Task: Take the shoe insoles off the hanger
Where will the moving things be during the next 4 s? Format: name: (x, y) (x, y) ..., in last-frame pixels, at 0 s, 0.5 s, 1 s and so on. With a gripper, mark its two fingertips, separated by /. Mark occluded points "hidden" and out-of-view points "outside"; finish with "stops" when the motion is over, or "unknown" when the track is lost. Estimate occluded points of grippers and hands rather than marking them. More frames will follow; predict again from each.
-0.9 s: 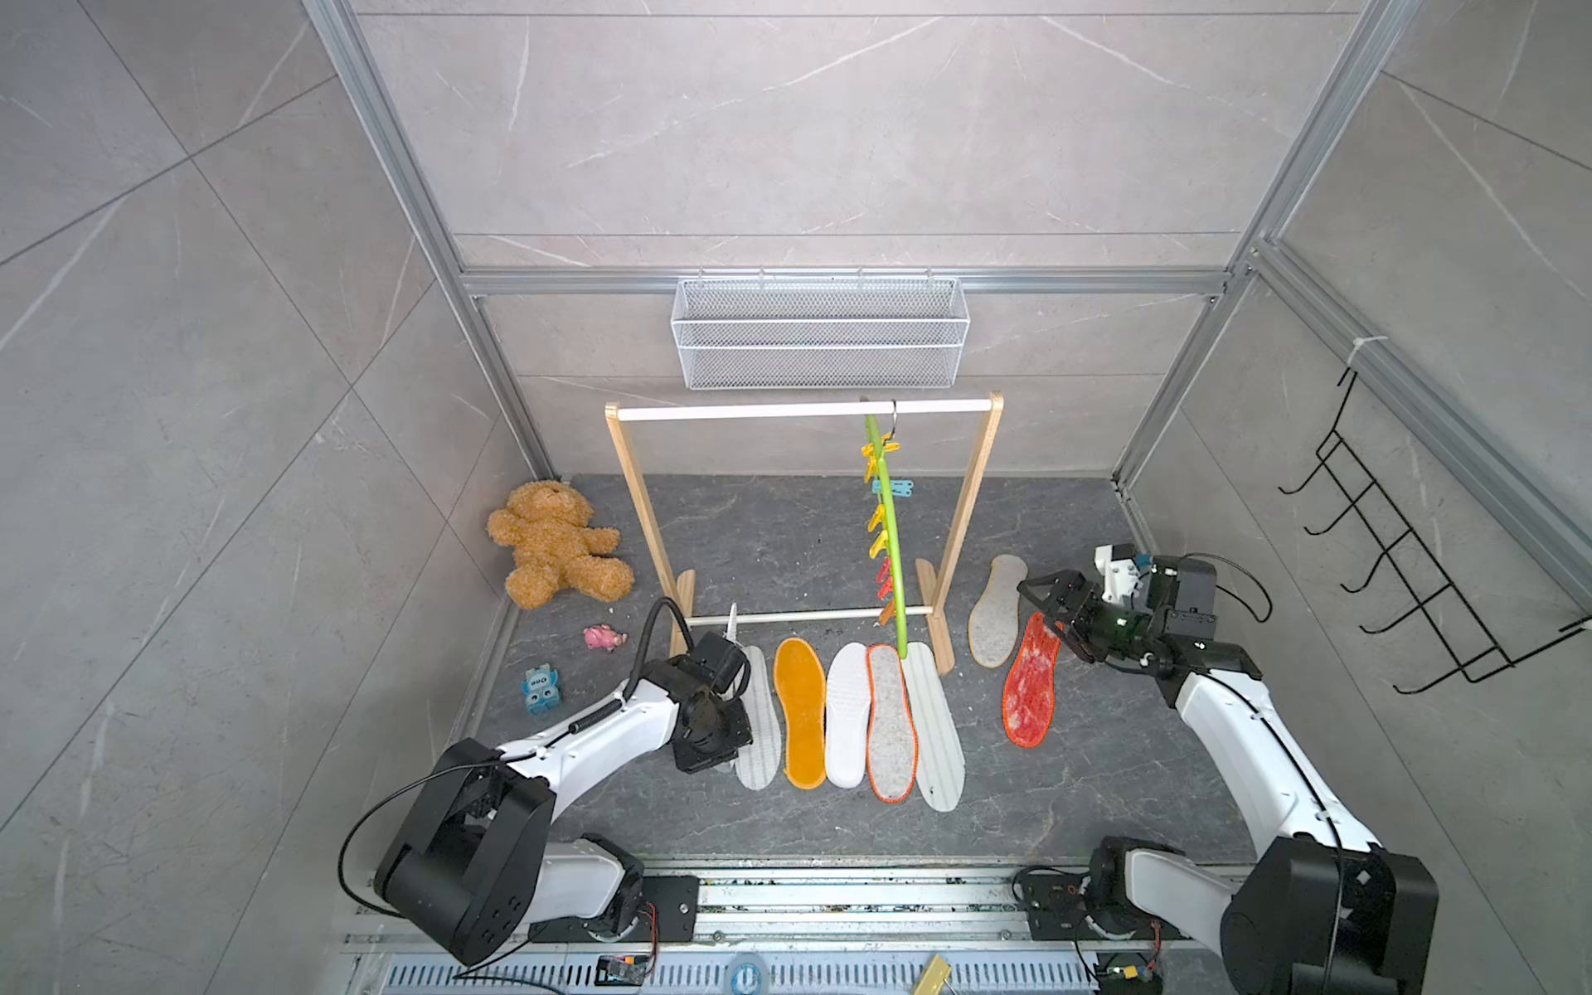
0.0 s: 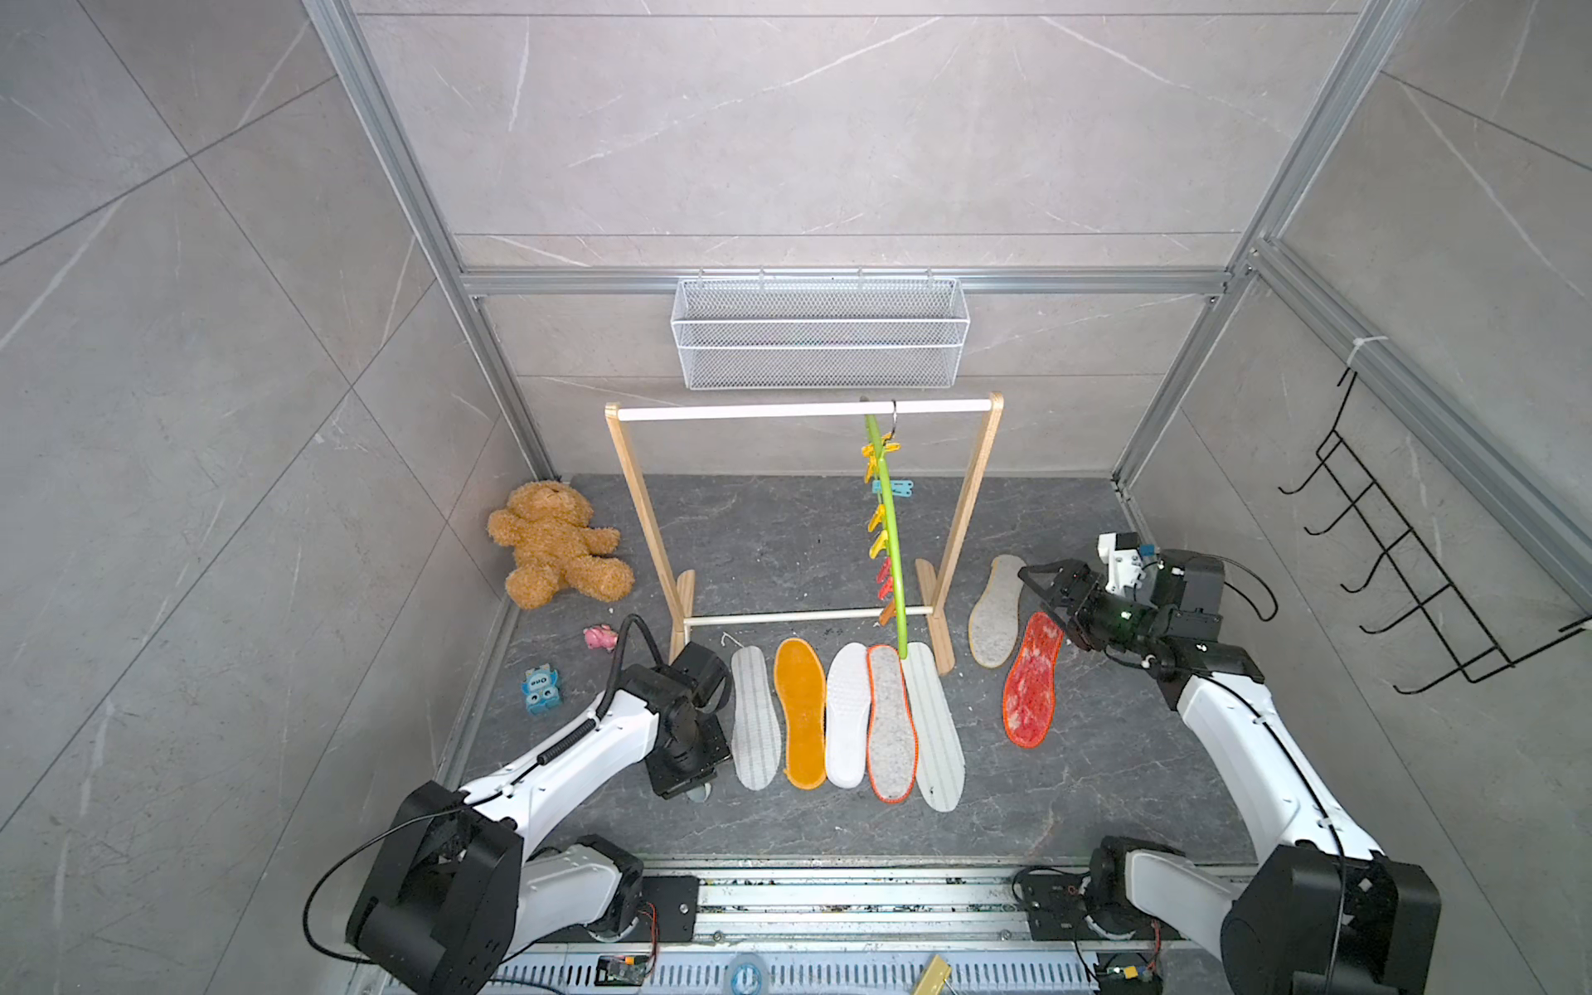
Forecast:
left gripper: (692, 766)/(704, 761) (684, 774)/(716, 756) (681, 763)/(723, 742) (675, 704)/(708, 701) (652, 632)/(675, 650) (623, 616)/(650, 625) (627, 634)/(654, 640) stops
right gripper: (1020, 575)/(1047, 614) (1020, 575)/(1047, 614) (1020, 575)/(1047, 614) (1040, 565)/(1062, 600) (1083, 560)/(1088, 589) (1098, 593)/(1085, 620) (1065, 624)/(1050, 653) (1027, 604)/(1015, 639) (1025, 604)/(1012, 639)

